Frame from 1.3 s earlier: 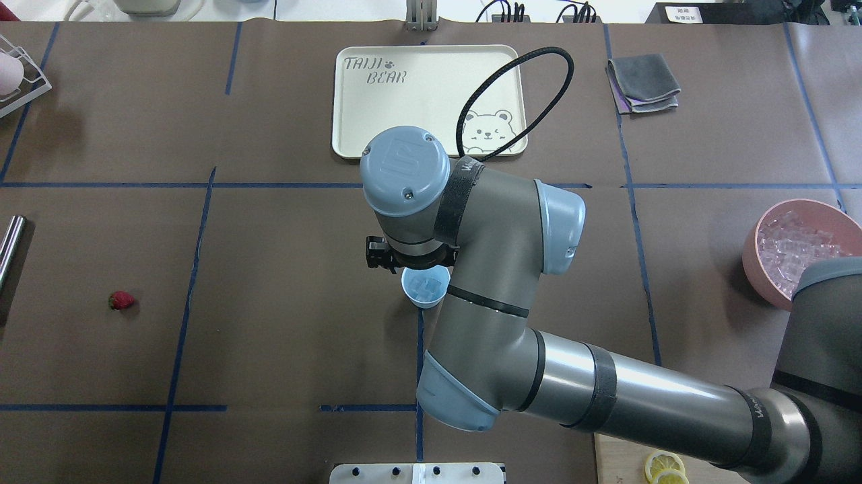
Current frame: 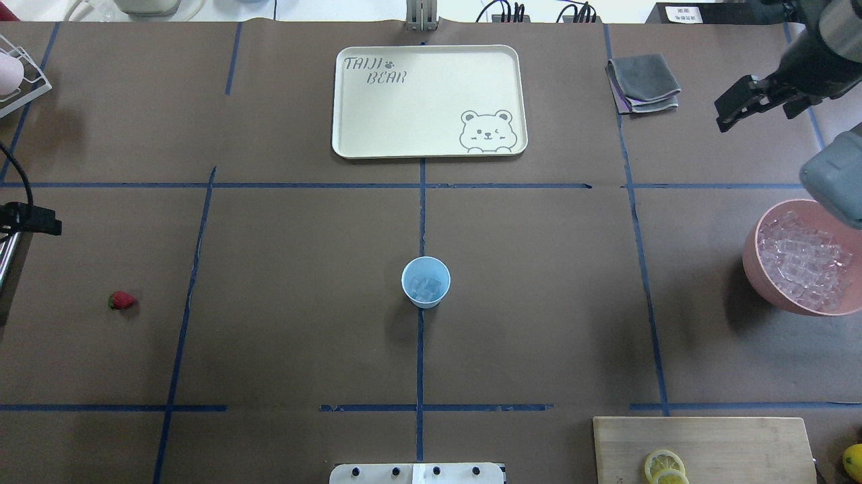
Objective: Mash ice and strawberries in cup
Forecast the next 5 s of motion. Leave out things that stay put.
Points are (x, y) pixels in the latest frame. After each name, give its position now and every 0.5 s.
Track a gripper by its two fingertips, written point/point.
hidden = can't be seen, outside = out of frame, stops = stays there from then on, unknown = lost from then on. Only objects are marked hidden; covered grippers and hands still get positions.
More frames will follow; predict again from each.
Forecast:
red strawberry: (123, 300) (123, 300) (123, 300) (123, 300) (123, 300) (123, 300) (121, 301) (138, 293) (188, 275) (303, 248) (383, 250)
robot's left gripper: outside/(54, 226) (62, 264)/(118, 261) (87, 282)/(139, 280) (94, 291)/(143, 289) (100, 292)/(140, 290) (103, 292)/(136, 291) (112, 292)/(131, 291) (115, 295)/(134, 294) (184, 264)/(206, 262) (293, 242)/(315, 237) (377, 243)/(397, 237)
robot's right gripper: (717, 127)/(779, 114) (838, 129)/outside outside outside outside outside outside outside outside outside outside

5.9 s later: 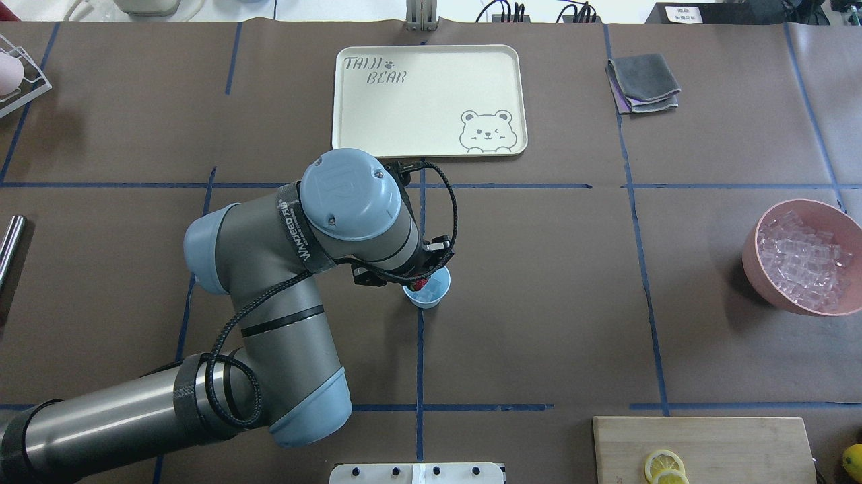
robot's left gripper: (412, 277)/(432, 271) (420, 274)/(439, 269) (415, 270)/(444, 263) (392, 260)/(446, 247) (314, 224)/(373, 217) (176, 187)/(236, 191) (14, 179)/(77, 188) outside/(22, 204) outside/(12, 218) outside/(9, 224) outside/(15, 224)

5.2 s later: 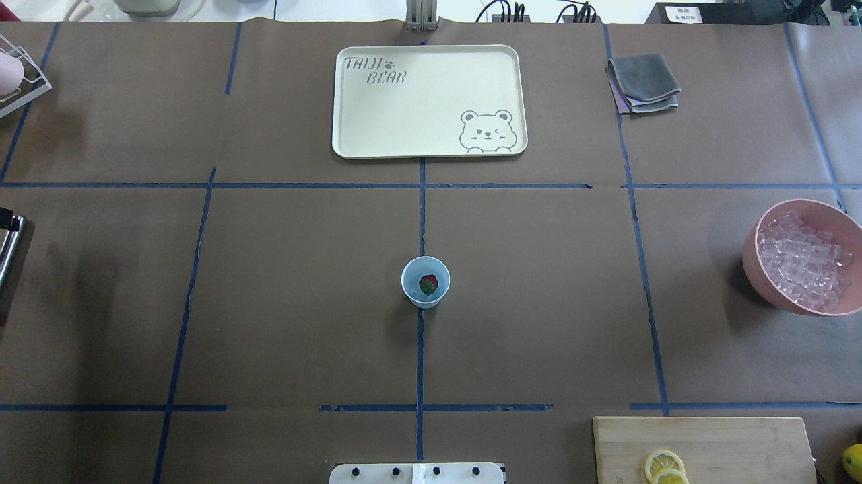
steel muddler with black tip: (4, 265) (4, 265) (4, 265) (6, 262) (9, 257) (12, 251) (14, 197) (93, 130) (169, 96) (242, 143) (308, 208)
robot's left gripper: outside/(19, 227) outside/(29, 235) outside/(33, 239) outside/(33, 244) (6, 243)/(24, 244) (18, 221)/(33, 223) (25, 143)/(41, 147) (77, 61)/(96, 67) (170, 54)/(191, 58) (239, 111)/(260, 116) (303, 171)/(325, 178)

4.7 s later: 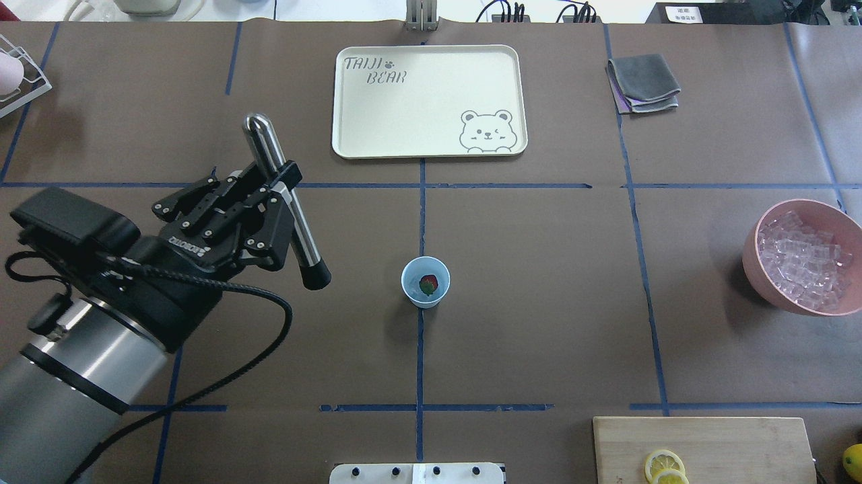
steel muddler with black tip: (287, 202) (327, 214) (357, 216) (387, 217) (414, 217) (416, 219) (418, 227) (423, 237) (424, 236) (425, 236) (422, 225)
robot's left gripper: (274, 157)/(296, 164) (318, 174)/(341, 181) (366, 190)/(386, 197) (385, 190)/(405, 198) (409, 182)/(427, 190) (411, 184)/(428, 192) (414, 193)/(431, 201) (419, 202)/(436, 209) (420, 206)/(436, 214) (420, 208)/(436, 216) (422, 192)/(439, 201)

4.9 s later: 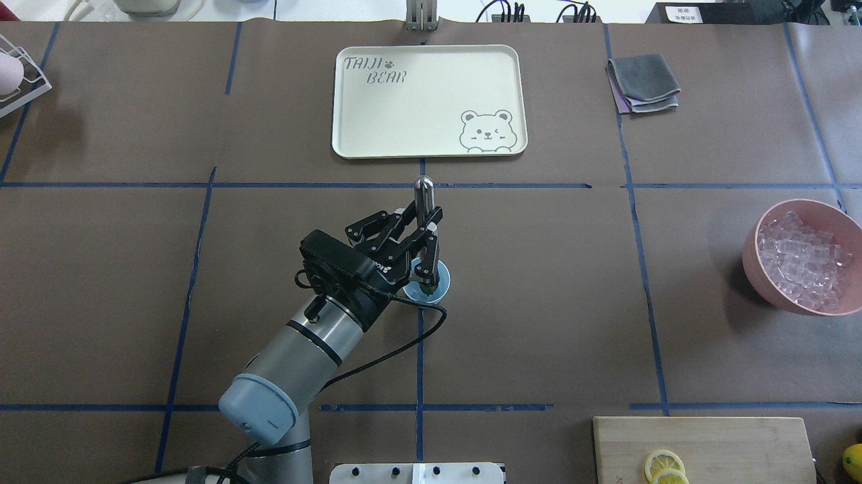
steel muddler with black tip: (426, 235) (411, 195) (371, 155) (284, 141) (194, 168) (92, 208) (38, 240) (12, 257) (2, 264) stops
robot's left gripper: (423, 199)/(440, 207) (415, 160)/(433, 170) (358, 108)/(375, 118) (270, 94)/(283, 100) (183, 139)/(194, 141) (86, 175)/(98, 173) (36, 214)/(49, 213) (14, 233)/(28, 233) outside/(14, 241) outside/(6, 242) outside/(12, 242)

